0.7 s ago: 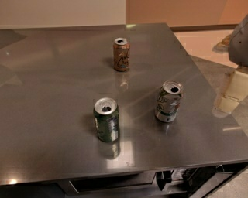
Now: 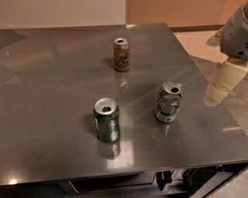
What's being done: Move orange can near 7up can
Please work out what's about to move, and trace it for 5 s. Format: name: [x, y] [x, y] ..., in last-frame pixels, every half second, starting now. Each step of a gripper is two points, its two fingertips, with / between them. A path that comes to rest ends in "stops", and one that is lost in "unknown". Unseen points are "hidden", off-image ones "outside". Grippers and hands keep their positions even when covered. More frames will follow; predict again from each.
orange can: [122, 55] [122, 55] [122, 55] [122, 55] [122, 55] [122, 55] [122, 55] [122, 54] [125, 54] [130, 55] [138, 58]
robot gripper: [210, 103]/[208, 43] [191, 85]/[195, 35] [173, 75]/[180, 33] [156, 69]/[163, 34] [138, 63]/[146, 36] [125, 63]/[133, 36] [117, 61]/[125, 38] [115, 58]/[121, 42] [118, 56]/[123, 45] [124, 57]/[128, 45] [131, 61]/[135, 48]

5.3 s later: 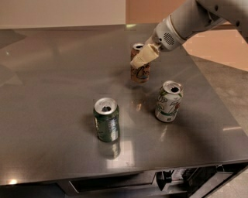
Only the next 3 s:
orange can: [140, 63] [142, 71] [142, 79] [143, 82] [145, 83] [146, 83] [149, 83]
robot gripper: [133, 65]/[138, 52] [134, 73]/[139, 60] [134, 80]/[139, 67] [135, 84]/[140, 70] [136, 84]/[141, 71] [137, 86]/[143, 69] [136, 90]/[146, 63]

